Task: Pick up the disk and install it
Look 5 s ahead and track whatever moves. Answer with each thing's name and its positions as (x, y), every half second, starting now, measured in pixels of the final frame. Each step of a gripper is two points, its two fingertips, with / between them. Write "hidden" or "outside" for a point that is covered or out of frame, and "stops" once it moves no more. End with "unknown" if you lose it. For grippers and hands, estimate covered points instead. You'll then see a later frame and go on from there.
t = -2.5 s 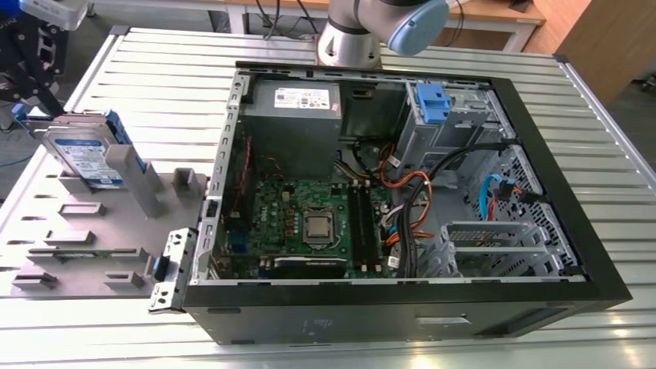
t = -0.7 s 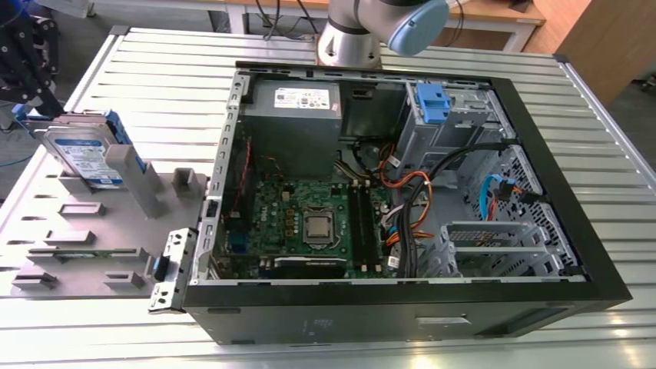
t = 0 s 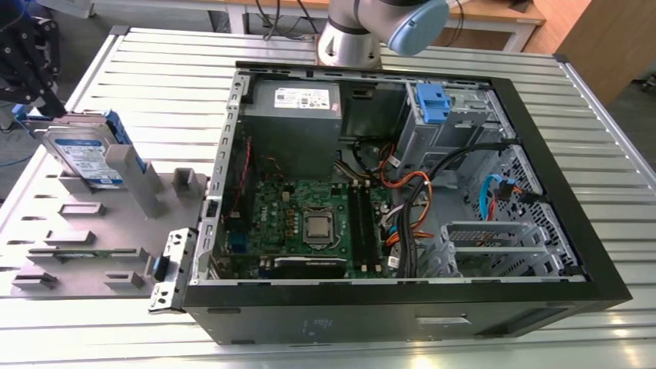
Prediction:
gripper: (62, 127)/(61, 127) (66, 127)/(66, 127) (69, 126)/(69, 126) (71, 125)/(71, 126) (71, 125)/(71, 126) (71, 126)/(71, 126) (71, 125)/(71, 126) (75, 121)/(68, 130) (78, 115)/(63, 136) stops

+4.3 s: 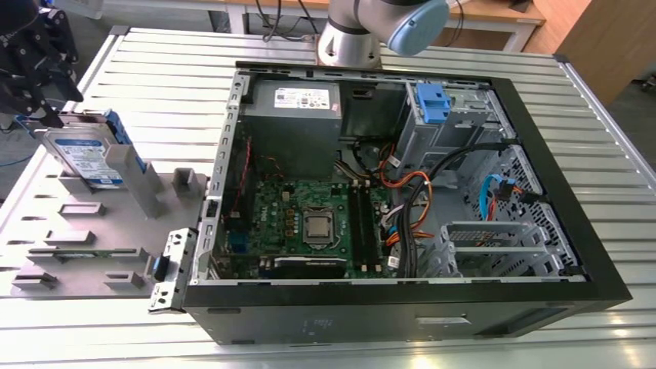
gripper: (79, 113)/(61, 137) (79, 113)/(61, 137) (81, 116)/(63, 140) (85, 121)/(67, 145) (88, 126)/(71, 150) (91, 129)/(74, 153) stops

